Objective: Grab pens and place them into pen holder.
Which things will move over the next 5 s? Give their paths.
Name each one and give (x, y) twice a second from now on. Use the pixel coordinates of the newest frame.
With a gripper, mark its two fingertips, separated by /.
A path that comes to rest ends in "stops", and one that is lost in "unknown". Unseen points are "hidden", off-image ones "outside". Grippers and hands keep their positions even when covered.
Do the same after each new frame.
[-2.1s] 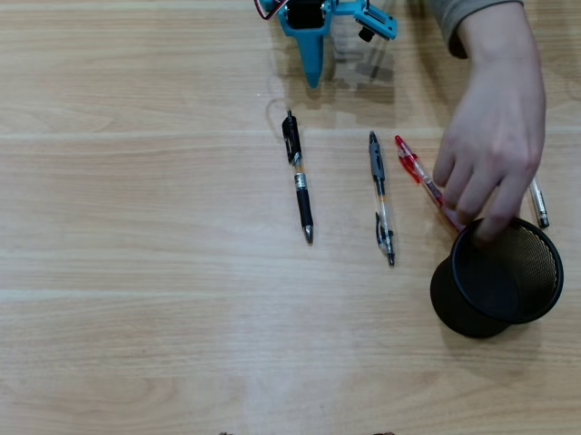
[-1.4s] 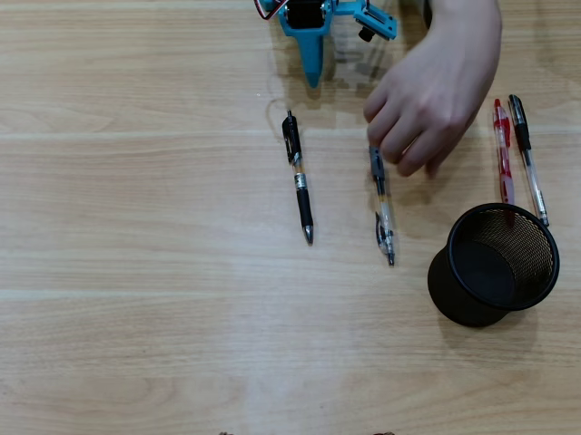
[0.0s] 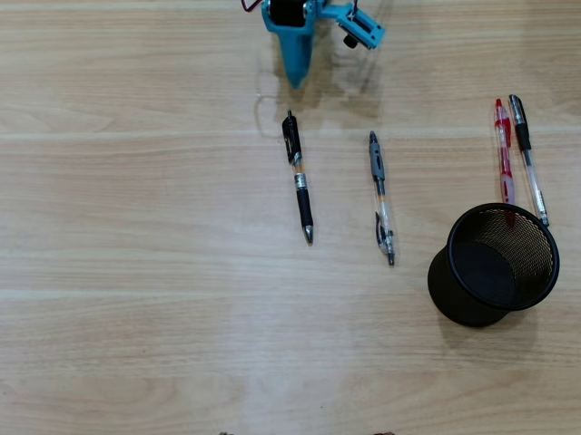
black retractable pen: (300, 177) (300, 177) (300, 177) (300, 177) (302, 177) (529, 195) (514, 229) (505, 252) (500, 267) (496, 279) (496, 279)
gripper: (308, 83)/(296, 82) (306, 123)/(285, 105) (310, 162)/(297, 137) (316, 181)/(309, 168) (308, 200)/(304, 196) (533, 209)/(528, 212) (543, 230)/(538, 232) (542, 227)/(528, 233) (364, 132)/(341, 117) (407, 163)/(391, 154) (401, 184)/(385, 175)

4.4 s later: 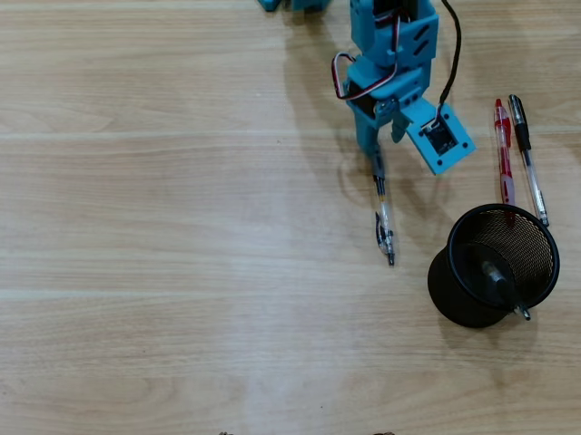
gray-grip clear pen: (382, 198) (382, 197) (381, 196) (409, 204) (455, 218) (502, 232) (514, 253) (511, 262) (514, 259) stops
red pen: (505, 164) (505, 164) (505, 164) (505, 164) (505, 164) (505, 164) (505, 164) (498, 164) (487, 163) (476, 162) (473, 162)
gripper: (400, 156)/(384, 147) (401, 179)/(386, 169) (397, 200)/(384, 192) (364, 202)/(360, 199) (507, 185)/(501, 189) (531, 241)/(526, 242) (534, 246)/(521, 250) (512, 136)/(495, 139) (523, 139)/(511, 134) (544, 168)/(532, 163) (521, 164)/(510, 159)

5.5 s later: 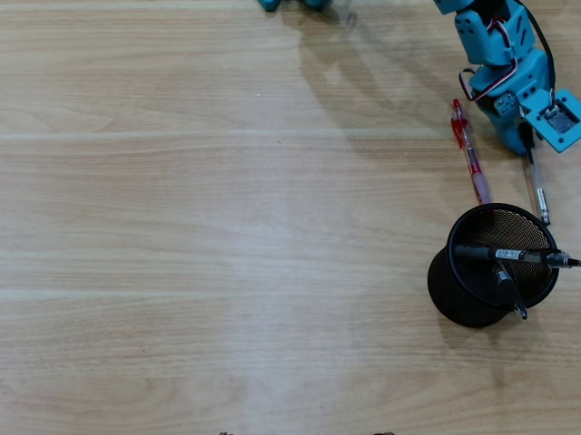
red pen: (473, 162) (473, 162) (473, 162) (473, 162) (473, 162) (473, 162) (473, 162) (473, 162) (482, 163) (513, 161) (508, 206)
clear pen with black cap: (533, 160) (544, 151) (579, 163) (552, 226) (544, 261) (535, 285) (525, 267) (521, 259) stops
gripper: (524, 143)/(514, 139) (537, 139)/(533, 138) outside (540, 225)/(538, 228) (533, 285)/(531, 286) (538, 285)/(530, 288) (480, 143)/(463, 145) (486, 155)/(475, 151) (493, 172)/(485, 168) (530, 170)/(525, 168) (567, 209)/(565, 213)

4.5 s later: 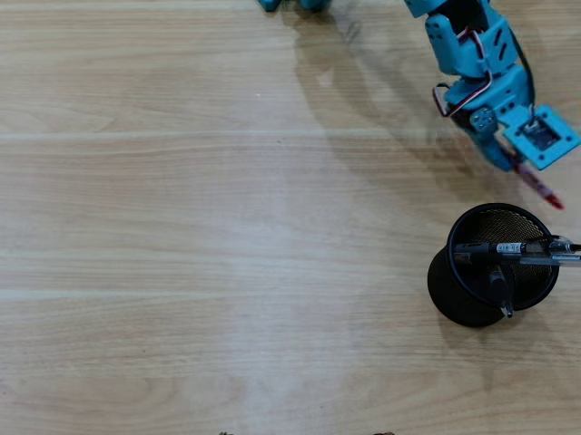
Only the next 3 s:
red pen: (513, 161) (508, 206) (503, 251) (486, 276) (476, 280) stops
gripper: (530, 170)/(525, 168) (567, 209)/(565, 213) (533, 269)/(531, 270) (537, 259)/(528, 266) (375, 87)/(369, 88) (353, 74)/(348, 74) (354, 74)/(348, 74)

